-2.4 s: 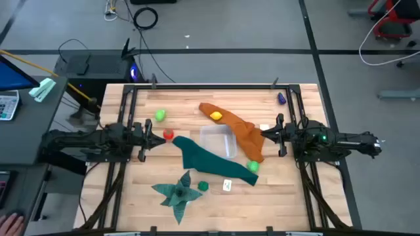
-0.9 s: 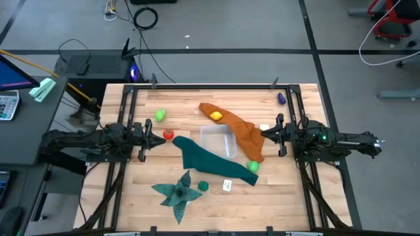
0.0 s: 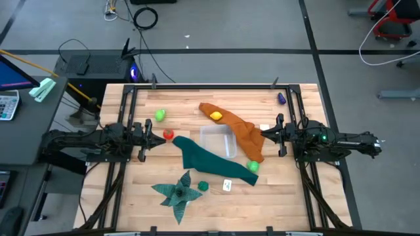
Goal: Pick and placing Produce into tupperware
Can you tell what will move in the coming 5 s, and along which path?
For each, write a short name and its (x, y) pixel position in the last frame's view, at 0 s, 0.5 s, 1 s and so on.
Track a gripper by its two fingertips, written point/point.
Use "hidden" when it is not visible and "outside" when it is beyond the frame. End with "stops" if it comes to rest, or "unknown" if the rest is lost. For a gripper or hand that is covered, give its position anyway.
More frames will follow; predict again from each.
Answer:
robot's left gripper: (166, 141)/(166, 142) (166, 141)/(166, 142) (166, 140)/(166, 142) (166, 141)/(166, 142) (166, 141)/(166, 142) (166, 141)/(166, 142) (166, 136)/(166, 137) (166, 135)/(166, 135) (166, 134)/(166, 134) (165, 128)/(165, 129) (165, 125)/(165, 126)
robot's right gripper: (261, 133)/(261, 133) (261, 133)/(261, 133) (261, 133)/(261, 133) (261, 133)/(261, 133) (261, 133)/(261, 133) (261, 132)/(261, 132) (261, 132)/(261, 132) (261, 132)/(261, 132) (261, 129)/(261, 129) (263, 120)/(263, 120) (269, 110)/(269, 110)

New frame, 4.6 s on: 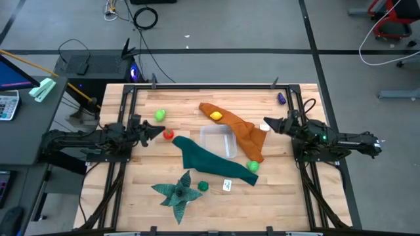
robot's right gripper: (264, 117)/(264, 117) (271, 108)/(271, 108) (272, 99)/(272, 99) (263, 86)/(266, 85) (268, 88)/(275, 85) (271, 100)/(282, 94) (253, 105)/(262, 100) (242, 98)/(251, 93) (256, 94)/(266, 89) (263, 88)/(273, 85) (277, 101)/(284, 97)

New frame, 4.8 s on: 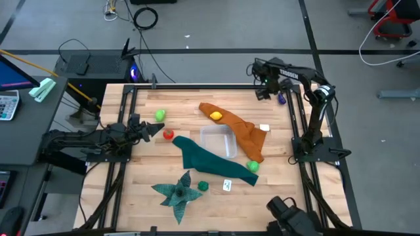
purple toy eggplant: (282, 98) (282, 98) (282, 98) (282, 98) (282, 98) (282, 98) (281, 99) (280, 100) (271, 102) (262, 105) (248, 112)
robot's right gripper: (271, 99)/(280, 96) (276, 100)/(283, 96) (275, 99)/(284, 96) (275, 100)/(285, 97) (276, 99)/(285, 96) (277, 100)/(284, 98) (278, 100)/(283, 98) (276, 101)/(280, 100) (269, 103)/(273, 102) (260, 105)/(263, 104) (246, 113)/(249, 111)

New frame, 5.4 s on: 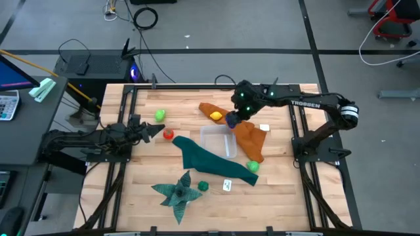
purple toy eggplant: (232, 123) (218, 137) (215, 138) hidden hidden hidden hidden hidden (222, 141) stops
robot's left gripper: (165, 126)/(165, 126) (165, 127)/(165, 127) (165, 127)/(165, 127) (165, 127)/(165, 127) (165, 127)/(165, 127) (165, 127)/(165, 127) (165, 127)/(165, 127) (165, 127)/(165, 127) (165, 127)/(165, 127) (162, 121)/(162, 122) (159, 116)/(161, 116)
robot's right gripper: (228, 123)/(231, 122) (217, 141)/(219, 138) (217, 141)/(218, 137) (221, 136)/(221, 132) (220, 137)/(220, 133) (219, 140)/(219, 136) (224, 142)/(223, 138) (224, 143)/(224, 136) (227, 137)/(227, 129) (227, 131)/(230, 123) (229, 131)/(231, 123)

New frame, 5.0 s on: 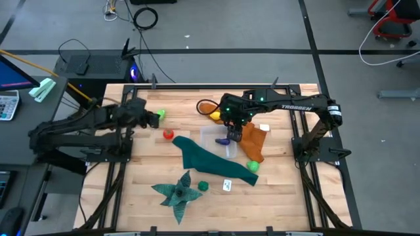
robot's left gripper: (159, 115)/(161, 116) (160, 118)/(167, 120) (153, 111)/(166, 114) (152, 109)/(165, 114) (152, 111)/(165, 116) (154, 113)/(167, 117) (154, 118)/(166, 122) (156, 116)/(169, 119) stops

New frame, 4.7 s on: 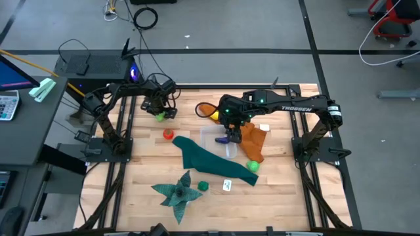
light green toy pear: (160, 115) (160, 116) (167, 108) (189, 109) (203, 116) (217, 123) (222, 128) (212, 133) (211, 134) (211, 138) (211, 138)
robot's left gripper: (158, 116)/(167, 119) (159, 115)/(166, 118) (167, 107)/(175, 110) (193, 108)/(199, 111) (218, 118)/(223, 122) (224, 126)/(228, 131) (226, 126)/(228, 133) (213, 128)/(216, 135) (215, 131)/(218, 138) (214, 135)/(217, 143) (212, 133)/(217, 142)
robot's right gripper: (226, 133)/(227, 121) (226, 133)/(227, 121) (235, 134)/(236, 123) (255, 126)/(257, 114) (264, 122)/(267, 110) stops

